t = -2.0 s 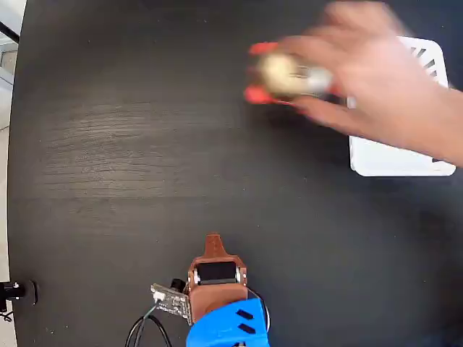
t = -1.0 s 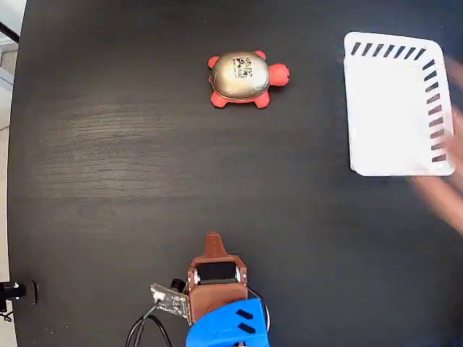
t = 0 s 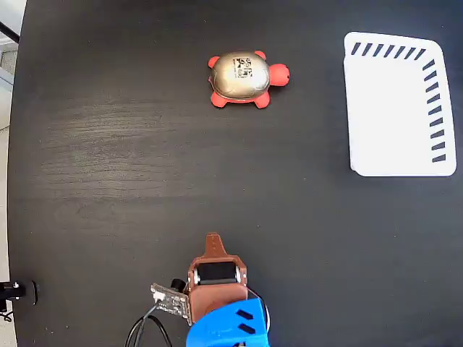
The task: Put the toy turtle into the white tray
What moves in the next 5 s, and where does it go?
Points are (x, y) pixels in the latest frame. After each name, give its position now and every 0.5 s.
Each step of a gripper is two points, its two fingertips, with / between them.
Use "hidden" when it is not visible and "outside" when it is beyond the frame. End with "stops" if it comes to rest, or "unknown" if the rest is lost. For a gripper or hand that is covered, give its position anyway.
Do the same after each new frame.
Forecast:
brown robot gripper: (213, 233)/(213, 239) (213, 233)/(213, 239) (213, 233)/(213, 239) (213, 233)/(213, 239) (213, 233)/(213, 239) (209, 234)/(210, 239) (212, 225)/(213, 231) (221, 166)/(221, 173) (234, 106)/(234, 119) (236, 58)/(238, 100) (234, 30)/(238, 96)

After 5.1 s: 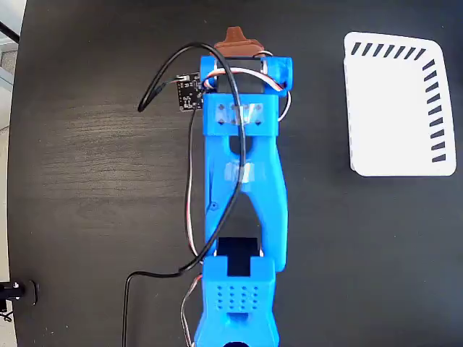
red toy turtle with gold shell: hidden hidden hidden (251, 81) (268, 73) (334, 93) (367, 97) (398, 101) (405, 100) (397, 93) (395, 90)
brown robot gripper: (234, 28)/(238, 96) (237, 39)/(240, 101) (237, 45)/(241, 102) (244, 54)/(244, 103) (261, 39)/(260, 98) (337, 60)/(323, 112) (375, 69)/(355, 116) (410, 78)/(385, 119) (421, 79)/(392, 119) (420, 69)/(387, 116) (405, 62)/(373, 116)

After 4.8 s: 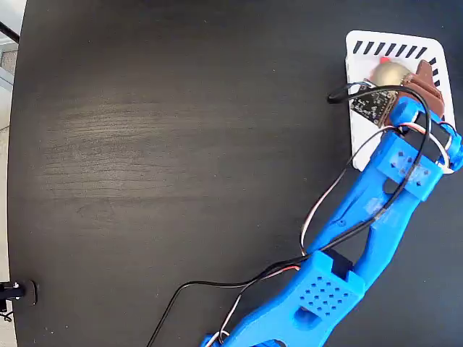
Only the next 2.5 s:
brown robot gripper: (425, 62)/(387, 116) (375, 63)/(351, 115) (326, 64)/(315, 113) (214, 113)/(216, 131) (209, 189)/(210, 197) (221, 230)/(222, 236)

